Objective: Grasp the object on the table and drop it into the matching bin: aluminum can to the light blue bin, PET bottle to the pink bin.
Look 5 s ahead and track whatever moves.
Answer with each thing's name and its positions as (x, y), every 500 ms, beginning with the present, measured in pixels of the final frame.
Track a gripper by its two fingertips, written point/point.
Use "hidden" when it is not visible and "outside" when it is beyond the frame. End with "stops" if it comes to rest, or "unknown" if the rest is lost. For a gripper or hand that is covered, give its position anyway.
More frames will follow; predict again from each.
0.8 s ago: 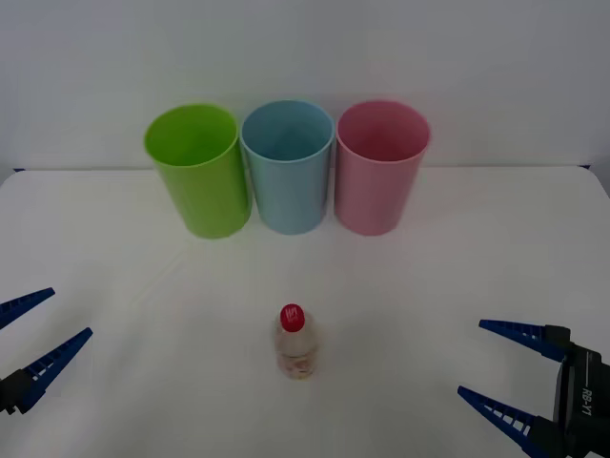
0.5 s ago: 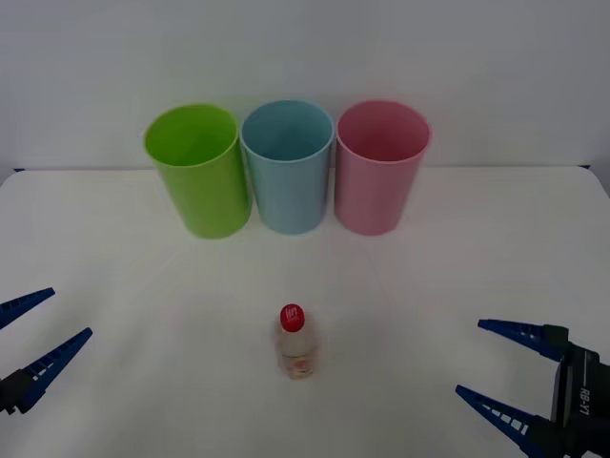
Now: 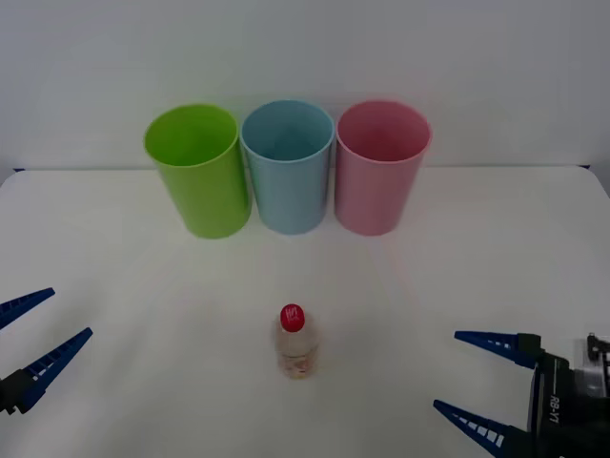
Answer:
clear PET bottle with red cap: (295, 343) (295, 343) (295, 343) (295, 343) (295, 343) (295, 343) (296, 342) (296, 340) (308, 320) (341, 268) (370, 196)
robot's right gripper: (442, 398)/(460, 335) (385, 392)/(410, 334) (331, 387)/(360, 333) (300, 371)/(331, 323) (280, 377)/(312, 326) (264, 367)/(300, 318) (262, 363)/(292, 322) (275, 344)/(283, 333) (277, 327)/(285, 316) (315, 271)/(325, 259) (339, 202)/(351, 192)

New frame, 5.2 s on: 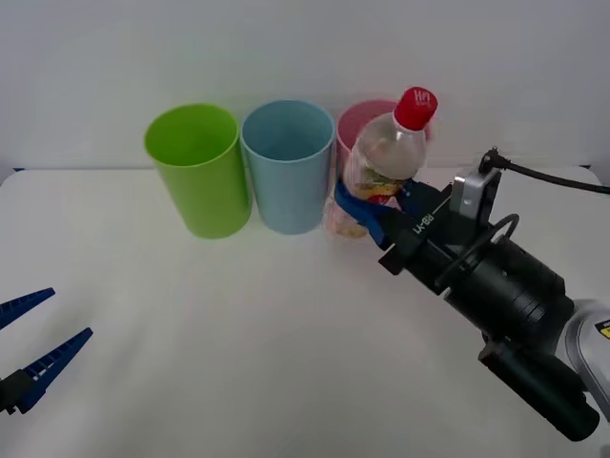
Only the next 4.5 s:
clear PET bottle with red cap: (379, 166) (393, 103) (392, 64) (395, 62) (398, 77) (381, 166) (375, 167) (368, 171) stops
robot's right gripper: (343, 171)/(355, 162) (367, 97)/(380, 91) (366, 61)/(379, 57) (376, 63)/(389, 61) (370, 71)/(400, 63) (357, 74)/(409, 61) (352, 66)/(405, 52) (344, 61)/(393, 40) (381, 211)/(420, 164) (411, 319)/(444, 264)

